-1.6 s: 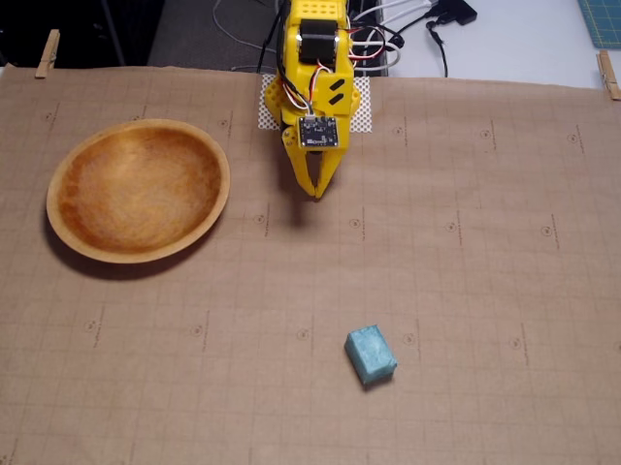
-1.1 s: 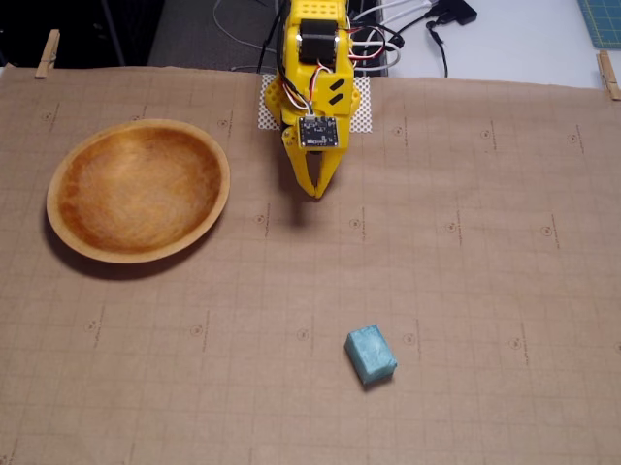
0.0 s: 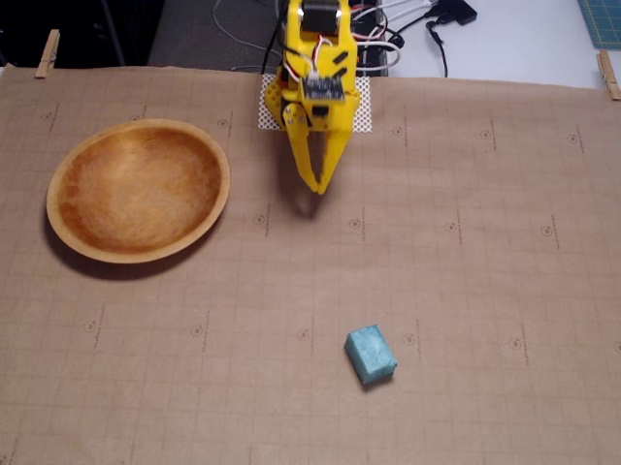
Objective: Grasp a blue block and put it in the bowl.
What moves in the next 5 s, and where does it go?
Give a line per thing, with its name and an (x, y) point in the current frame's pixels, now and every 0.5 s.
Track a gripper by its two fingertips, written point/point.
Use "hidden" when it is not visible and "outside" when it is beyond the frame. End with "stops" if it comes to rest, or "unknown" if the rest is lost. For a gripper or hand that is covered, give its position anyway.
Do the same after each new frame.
gripper: (318, 196)/(318, 196) (326, 161)/(326, 161) (332, 152)/(256, 152) (357, 161)/(230, 169) (411, 252)/(295, 279) (420, 292)/(309, 322) (411, 318)/(308, 346) (391, 333)/(287, 352) (384, 351)/(278, 366) (392, 355)/(286, 373) (395, 374)/(334, 384)

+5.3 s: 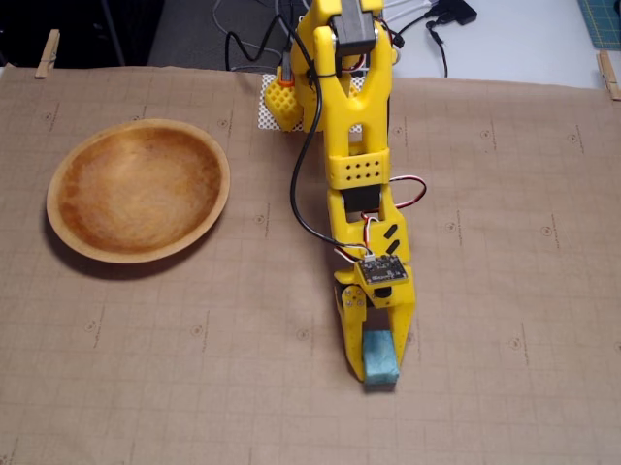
blue block: (380, 357) (380, 346) (391, 287) (305, 253) (220, 218) (147, 190) (125, 184) (113, 189) (115, 204) (121, 207) (128, 210)
gripper: (395, 377)/(371, 381) (394, 368)/(372, 372) (406, 318)/(381, 323) (331, 260)/(304, 259) (196, 237)/(172, 228) (149, 215)/(131, 203) (134, 212)/(120, 198) (111, 210)/(100, 196) (125, 237)/(113, 224) (125, 238)/(104, 216) (126, 230)/(83, 186)

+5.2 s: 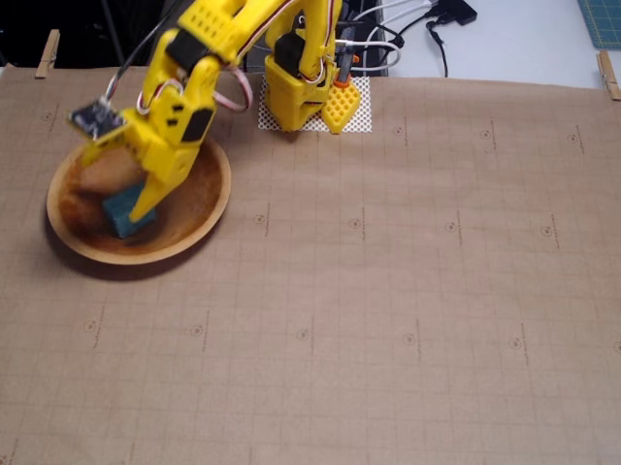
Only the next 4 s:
gripper: (131, 219)/(83, 174) (196, 187)/(125, 153) (303, 167)/(273, 164) (352, 143)/(352, 143) (331, 202)/(331, 202) (316, 209)/(316, 209) (315, 210)/(315, 210) (309, 211)/(309, 211) (310, 199)/(310, 199)

